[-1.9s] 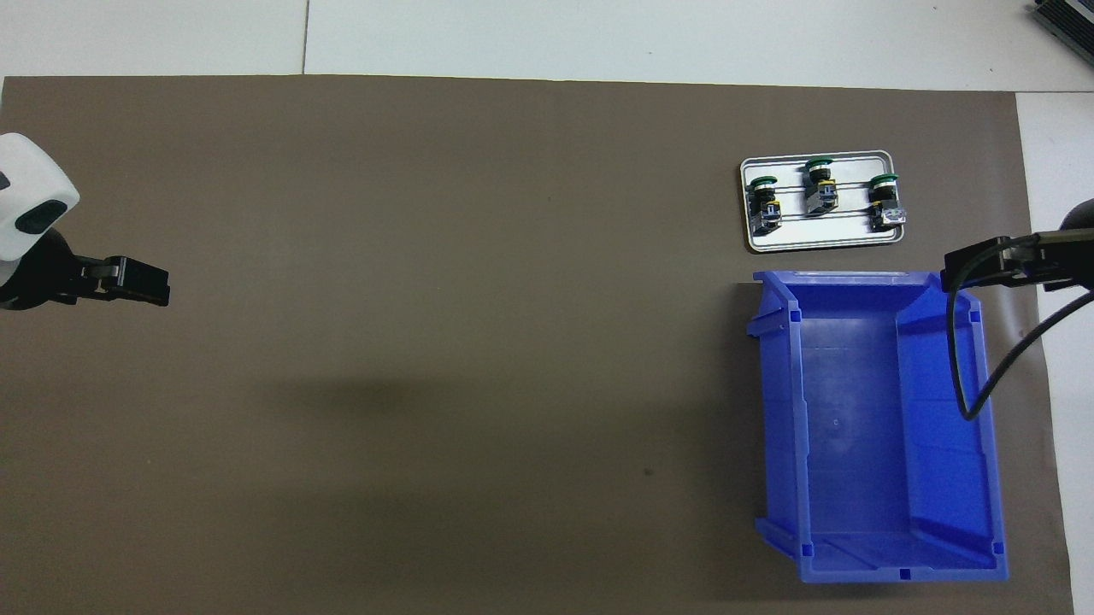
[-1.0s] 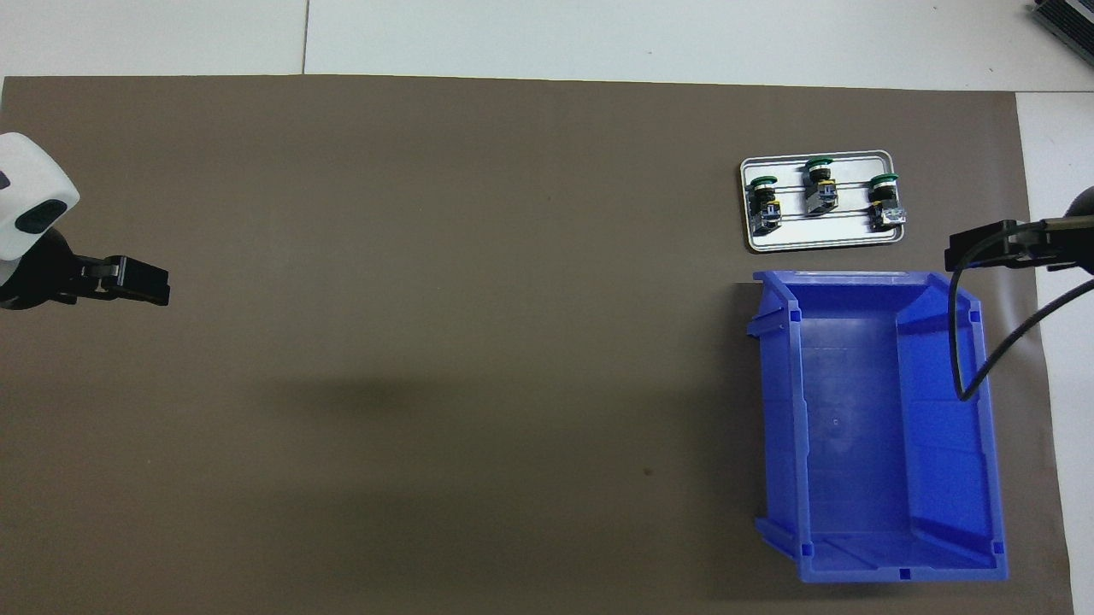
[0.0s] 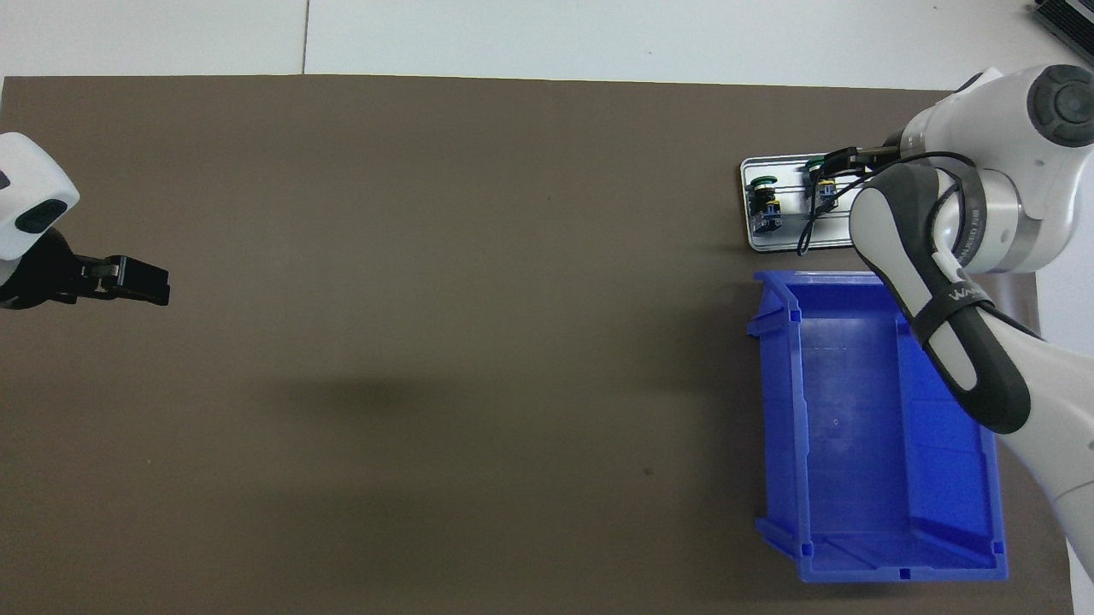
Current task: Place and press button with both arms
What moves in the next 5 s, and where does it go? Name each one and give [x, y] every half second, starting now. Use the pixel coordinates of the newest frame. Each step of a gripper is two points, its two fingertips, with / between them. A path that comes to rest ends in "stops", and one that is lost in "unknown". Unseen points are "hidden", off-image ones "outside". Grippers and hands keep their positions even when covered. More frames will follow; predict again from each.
green push button: [820, 184] [820, 184] [820, 176] [819, 168] [819, 159] [634, 213] hidden hidden hidden hidden hidden
robot's left gripper: [158, 293]/[70, 293] [158, 293]/[70, 293] [159, 293]/[71, 293] [162, 296]/[76, 289] [170, 297]/[87, 288] [163, 296]/[80, 289] [162, 296]/[80, 289] [164, 296]/[82, 289] [193, 297]/[112, 286] [223, 296]/[143, 277] [248, 307]/[188, 256]
robot's right gripper: [895, 170]/[832, 171] [863, 173]/[808, 175] [834, 183]/[811, 184] [854, 158]/[834, 155] [831, 164]/[817, 144] [647, 229]/[643, 205] [513, 312]/[512, 288] [463, 349]/[463, 328] [467, 374]/[466, 339] [521, 338]/[508, 268] [722, 255]/[682, 190]

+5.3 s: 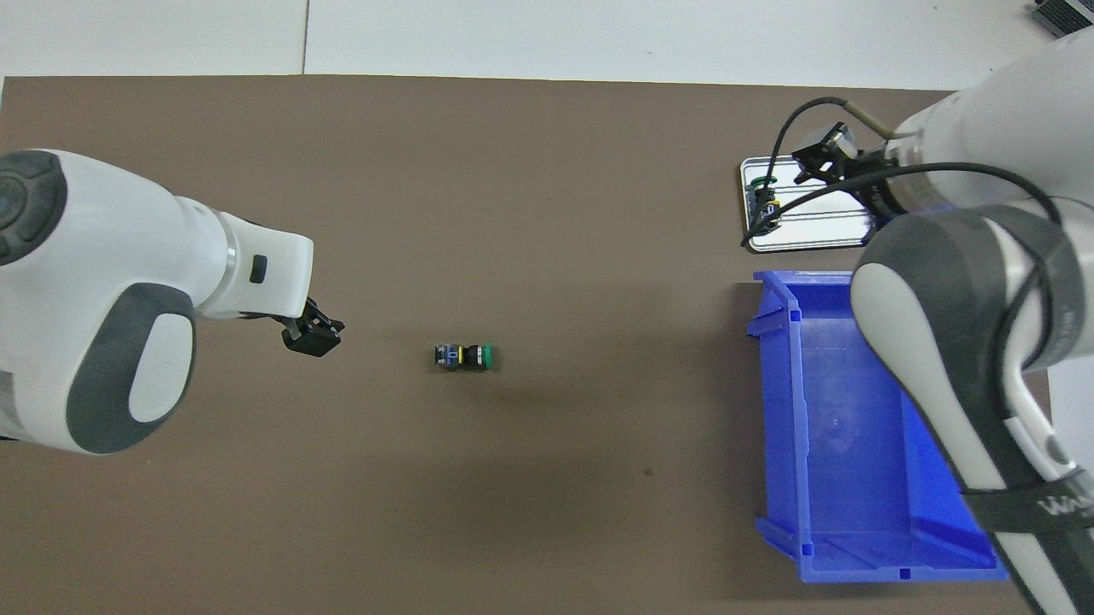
green push button: [463, 357] [463, 357] [463, 357] hidden hidden hidden hidden hidden hidden hidden [386, 278]
robot's left gripper: [330, 323]/[287, 262] [414, 360]/[393, 300] [450, 378]/[434, 317] [476, 381]/[462, 324] [487, 384]/[471, 329] [483, 384]/[469, 332] [481, 375]/[470, 339] [477, 358]/[471, 339] [469, 337]/[462, 317] [434, 302]/[424, 283] [387, 289]/[378, 270]
robot's right gripper: [861, 234]/[801, 178] [1035, 253]/[948, 222] [1052, 285]/[958, 265] [1090, 293]/[996, 283] [1073, 286]/[976, 285] stops

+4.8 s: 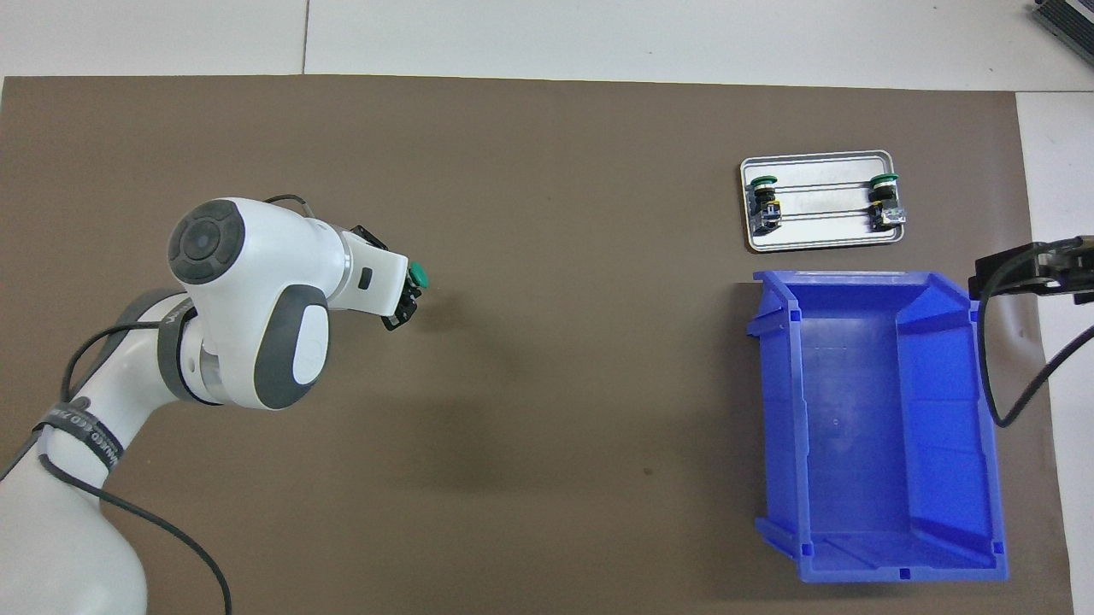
green push button: [410, 280] [358, 275] [347, 280] [359, 304] [374, 327] [400, 343] [408, 340] [416, 326] [434, 328] stops
robot's left gripper: [412, 290]/[402, 271] [364, 285]/[355, 266] [355, 289]/[347, 270] [360, 308]/[351, 289] [388, 334]/[379, 315] [416, 348]/[407, 329] [420, 341]/[410, 321] [431, 328]/[419, 307] [450, 327]/[438, 306] [455, 339]/[436, 303] [453, 350]/[426, 299]

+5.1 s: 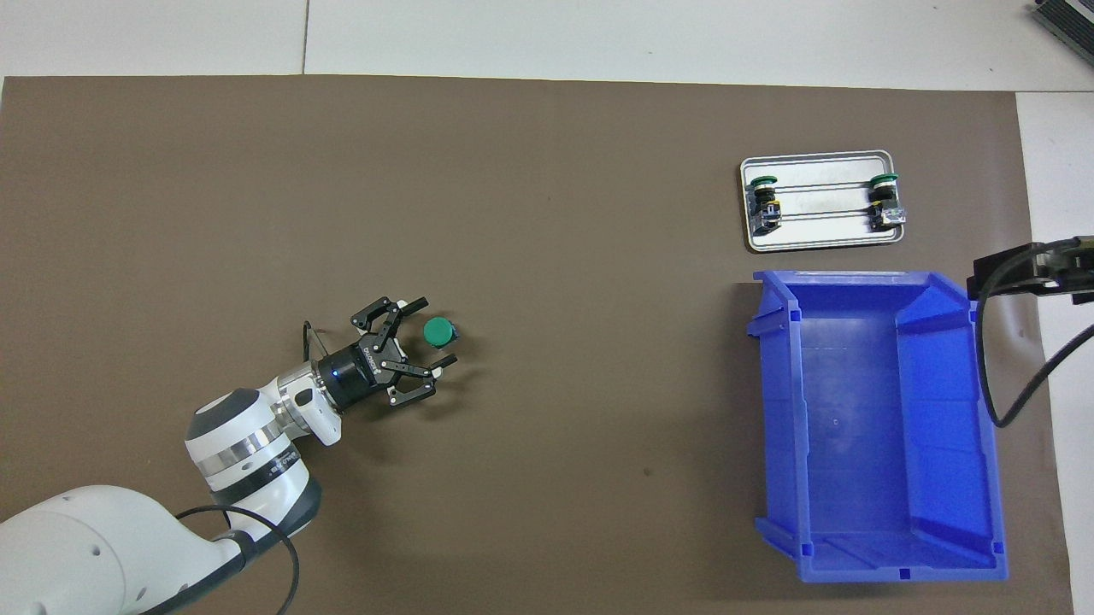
robot's left gripper: [452, 350]/[425, 299] [429, 345]/[401, 294] [353, 300]/[330, 253] [277, 241]/[264, 207] [262, 258]/[216, 223] [353, 296]/[283, 282] [402, 321]/[335, 321] [423, 314]/[422, 315] [435, 332]/[434, 332] [443, 346]/[443, 346] [444, 344]/[444, 344]

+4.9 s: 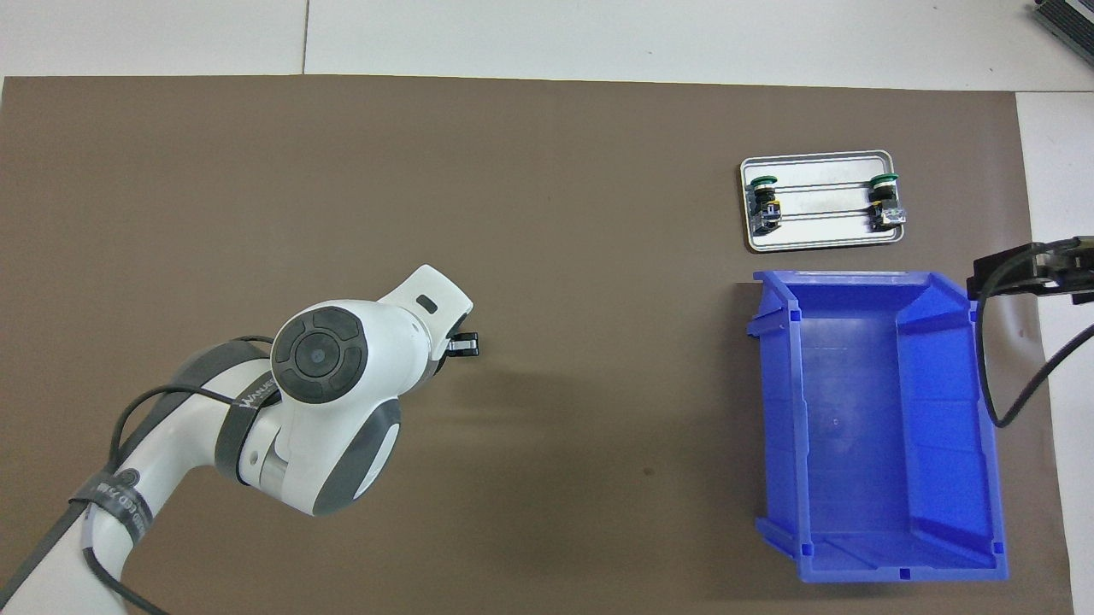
robot's left gripper: [444, 343]/[444, 343] [453, 353]/[452, 353] [457, 356]/[457, 356] [465, 356]/[465, 356] [420, 316]/[419, 316] [429, 317]/[428, 317] [439, 325]/[438, 325] [438, 326]/[438, 326] [438, 326]/[437, 326] [440, 322]/[439, 322] [428, 305]/[427, 306]

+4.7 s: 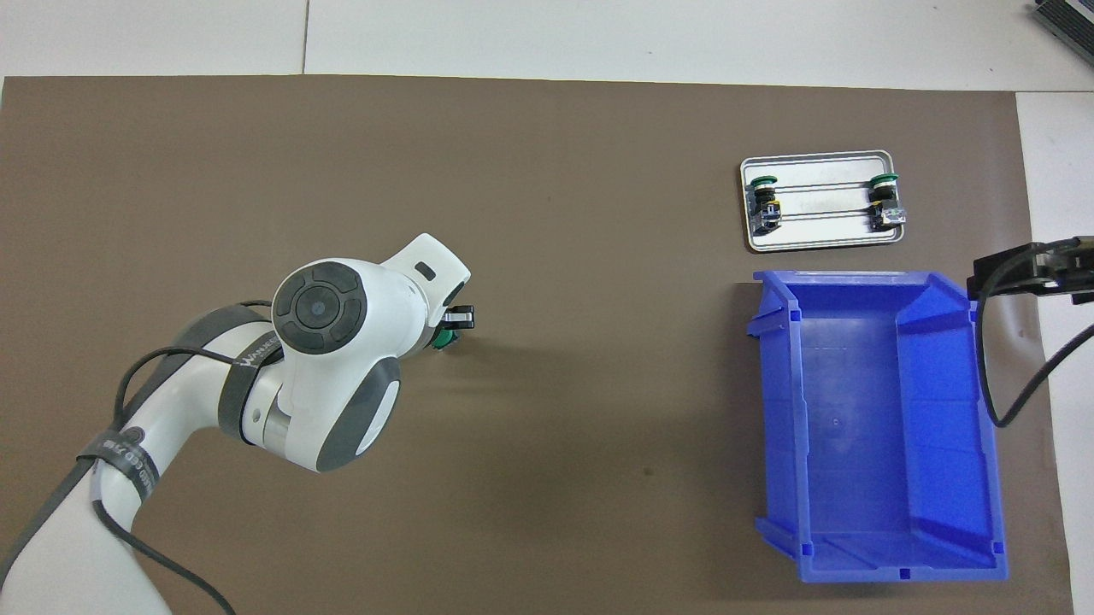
green push button: [441, 333] [441, 333] [441, 333] [441, 333] [441, 333] hidden hidden hidden hidden hidden [885, 338]
robot's left gripper: [440, 317]/[439, 318] [393, 293]/[393, 293] [219, 272]/[219, 272] [117, 272]/[116, 272] [140, 257]/[67, 252] [168, 243]/[81, 236] [166, 250]/[79, 244] [160, 257]/[72, 252] stops
robot's right gripper: [1074, 293]/[977, 289] [1075, 293]/[977, 289] [992, 290]/[897, 283] [717, 313]/[639, 282] [534, 355]/[481, 308] [469, 372]/[424, 326] [462, 356]/[421, 311] [451, 344]/[432, 325] [523, 299]/[499, 282] [729, 264]/[696, 255] [903, 319]/[872, 320]

